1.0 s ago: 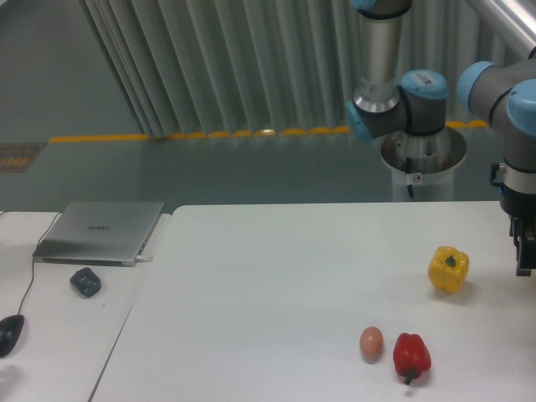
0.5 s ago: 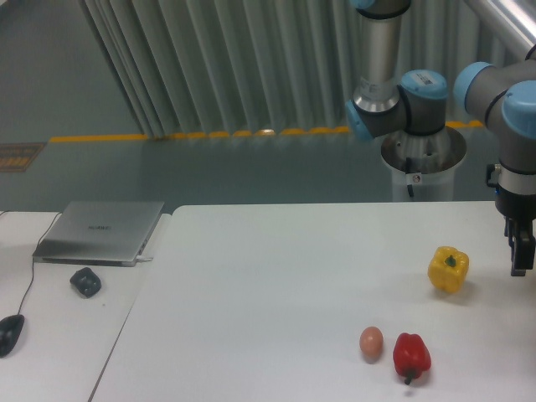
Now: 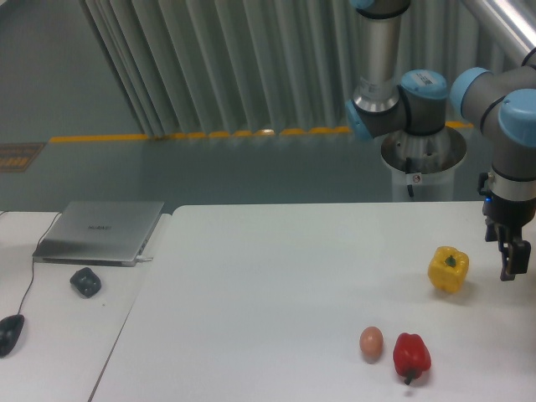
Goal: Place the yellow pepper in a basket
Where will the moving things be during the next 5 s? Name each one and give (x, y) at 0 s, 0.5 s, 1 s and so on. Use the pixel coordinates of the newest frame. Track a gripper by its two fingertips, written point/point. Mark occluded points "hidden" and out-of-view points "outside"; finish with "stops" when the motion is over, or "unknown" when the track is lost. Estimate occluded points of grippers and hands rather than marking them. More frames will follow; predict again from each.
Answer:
yellow bell pepper: (448, 270) (448, 270) (448, 270) (448, 270) (448, 270) (448, 270) (448, 270) (448, 270) (449, 268) (463, 267) (517, 273)
gripper: (507, 277)/(490, 241) (508, 276)/(492, 241) (508, 274)/(488, 239) (488, 271)/(483, 233) (470, 285)/(472, 245) (466, 285)/(471, 246) (456, 285)/(463, 246) (451, 287)/(457, 253) (456, 279)/(459, 260) (469, 275)/(470, 256) outside

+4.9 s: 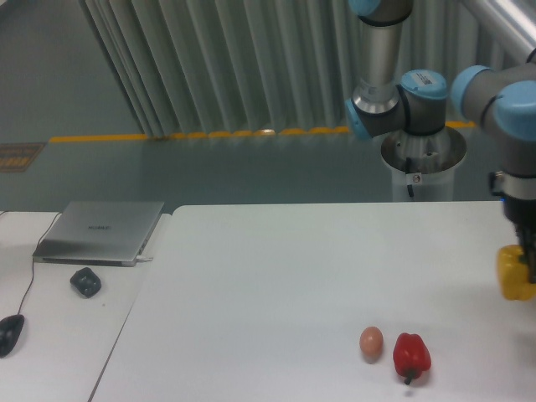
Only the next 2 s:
gripper: outside/(532, 257) outside outside outside outside

